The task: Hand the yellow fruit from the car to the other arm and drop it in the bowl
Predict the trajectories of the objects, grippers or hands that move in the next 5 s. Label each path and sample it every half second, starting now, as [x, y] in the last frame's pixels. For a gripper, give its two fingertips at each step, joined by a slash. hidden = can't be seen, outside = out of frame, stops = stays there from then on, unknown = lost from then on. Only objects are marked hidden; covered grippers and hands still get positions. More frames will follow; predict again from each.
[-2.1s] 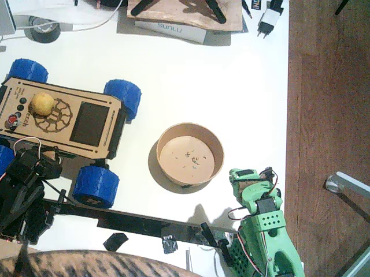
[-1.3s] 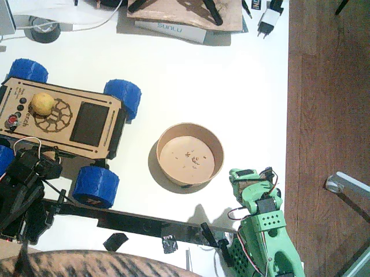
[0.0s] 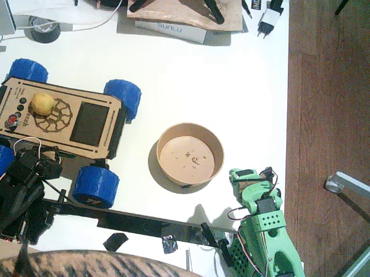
left gripper: [57, 149]/[56, 156] [57, 149]/[56, 156] [58, 143]/[57, 149] [57, 115]/[56, 122] [38, 107]/[38, 114] [21, 106]/[22, 114] [17, 101]/[22, 114] [20, 90]/[25, 112] [24, 88]/[27, 112] [28, 90]/[29, 115] [35, 89]/[35, 114]

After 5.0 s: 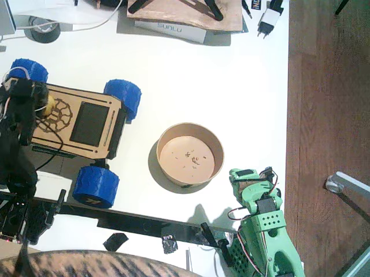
yellow fruit: [43, 104] hidden hidden [49, 109] [75, 120] [116, 143] [144, 178] [140, 193] stops
left gripper: [35, 89]/[35, 114] [45, 91]/[43, 115] [48, 94]/[45, 116] [50, 97]/[46, 117] [77, 109]/[75, 130] [117, 131]/[119, 152] [144, 166]/[146, 185] [141, 181]/[144, 199] stops
right gripper: [232, 171]/[231, 178] [232, 171]/[231, 178] [232, 171]/[231, 178] [232, 171]/[231, 178] [230, 168]/[229, 174] [226, 162]/[226, 167] [211, 168]/[212, 171] [189, 186]/[191, 189] [170, 202]/[171, 203] [155, 217]/[158, 212] [148, 224]/[159, 215]

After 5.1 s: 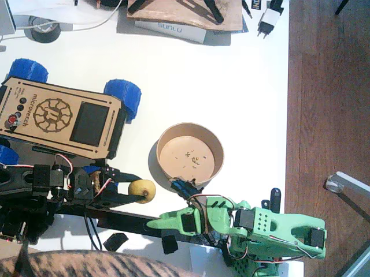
right gripper: [147, 224]/[160, 216] [149, 221]/[164, 211] [142, 220]/[161, 208] [135, 215]/[156, 204] [135, 209]/[156, 200] [136, 204]/[157, 195] [136, 198]/[157, 192] [131, 192]/[150, 191] [124, 191]/[144, 194] [121, 191]/[140, 196] [124, 191]/[139, 197]

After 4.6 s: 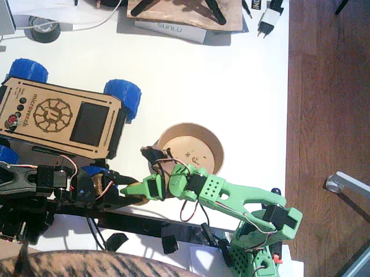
yellow fruit: [138, 194] [137, 194] [138, 193] [141, 195] [153, 173] [171, 140] [184, 132] [194, 135] [194, 137] [179, 152] [179, 161]
left gripper: [139, 182]/[143, 200] [139, 182]/[142, 201] [139, 179]/[142, 202] [125, 157]/[141, 201] [95, 147]/[116, 192] [72, 132]/[82, 170] [52, 122]/[58, 158] [43, 122]/[50, 157] [42, 122]/[49, 157] [49, 131]/[51, 158] [49, 131]/[51, 158]
right gripper: [120, 191]/[140, 196] [125, 191]/[139, 198] [127, 190]/[139, 198] [131, 192]/[141, 199] [143, 169]/[153, 178] [167, 131]/[175, 146] [184, 122]/[189, 138] [195, 123]/[199, 140] [195, 125]/[200, 141] [192, 118]/[200, 141] [196, 124]/[202, 142]

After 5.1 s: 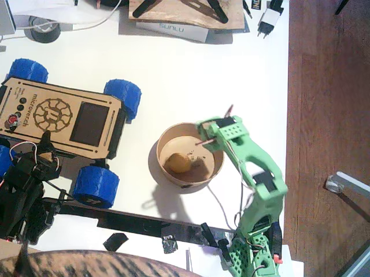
left gripper: [49, 131]/[51, 158] [49, 132]/[51, 158] [50, 135]/[51, 158] [52, 143]/[51, 158] [53, 149]/[51, 158] stops
right gripper: [197, 125]/[203, 143] [221, 132]/[225, 150] [239, 138]/[241, 156] [246, 142]/[246, 155] [246, 147]/[245, 155] [243, 154]/[242, 160] [241, 158]/[240, 165] stops

